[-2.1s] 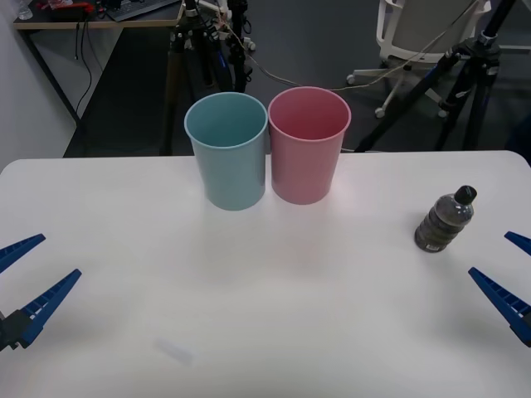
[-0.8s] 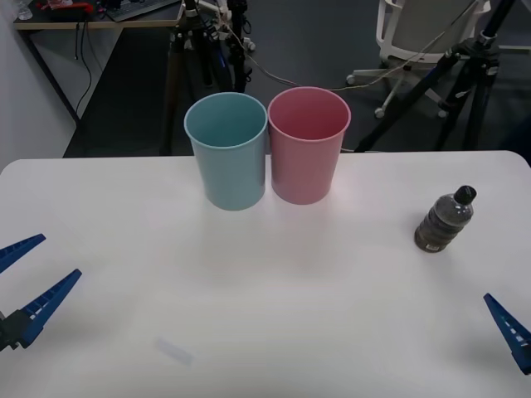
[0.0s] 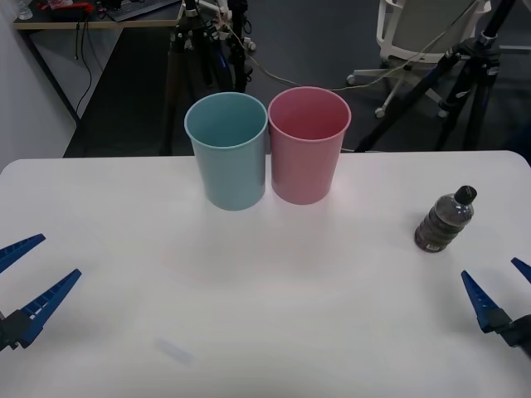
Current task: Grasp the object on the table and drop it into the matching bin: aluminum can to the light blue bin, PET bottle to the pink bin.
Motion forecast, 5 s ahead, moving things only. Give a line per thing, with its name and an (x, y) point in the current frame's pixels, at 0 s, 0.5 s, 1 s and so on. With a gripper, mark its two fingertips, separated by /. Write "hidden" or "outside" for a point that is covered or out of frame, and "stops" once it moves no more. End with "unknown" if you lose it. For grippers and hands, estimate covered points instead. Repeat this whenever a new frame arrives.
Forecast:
clear PET bottle with black cap: (444, 221) (444, 221) (444, 221) (444, 221) (444, 221) (445, 219) (449, 217) (454, 224) (466, 238) (466, 227) (426, 171)
right gripper: (463, 272)/(514, 260) (449, 255)/(497, 242) (436, 238)/(481, 225) (428, 223)/(472, 212) (421, 211)/(465, 202) (422, 203)/(461, 197) (429, 201)/(459, 196) (437, 211)/(461, 204) (443, 226)/(470, 217) (439, 216)/(467, 205) (398, 162)/(426, 151)

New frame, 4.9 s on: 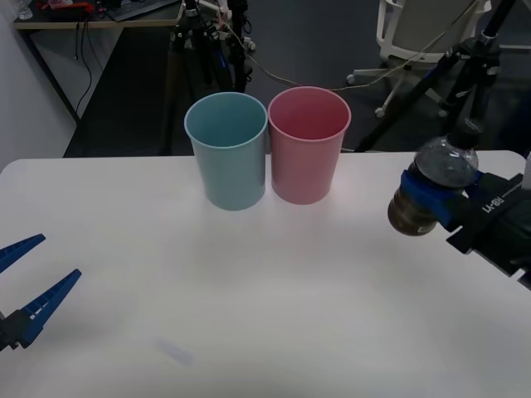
clear PET bottle with black cap: (433, 182) (377, 102) (346, 64) (323, 50) (312, 87) (300, 124) (299, 144) (299, 159) stops
right gripper: (405, 172)/(433, 161) (352, 96)/(381, 87) (322, 59)/(351, 51) (300, 38)/(330, 31) (286, 41)/(323, 33) (272, 45)/(316, 34) (270, 46)/(316, 34) (273, 47)/(319, 33) (291, 59)/(339, 43) (334, 102)/(377, 78) (366, 157)/(404, 129)

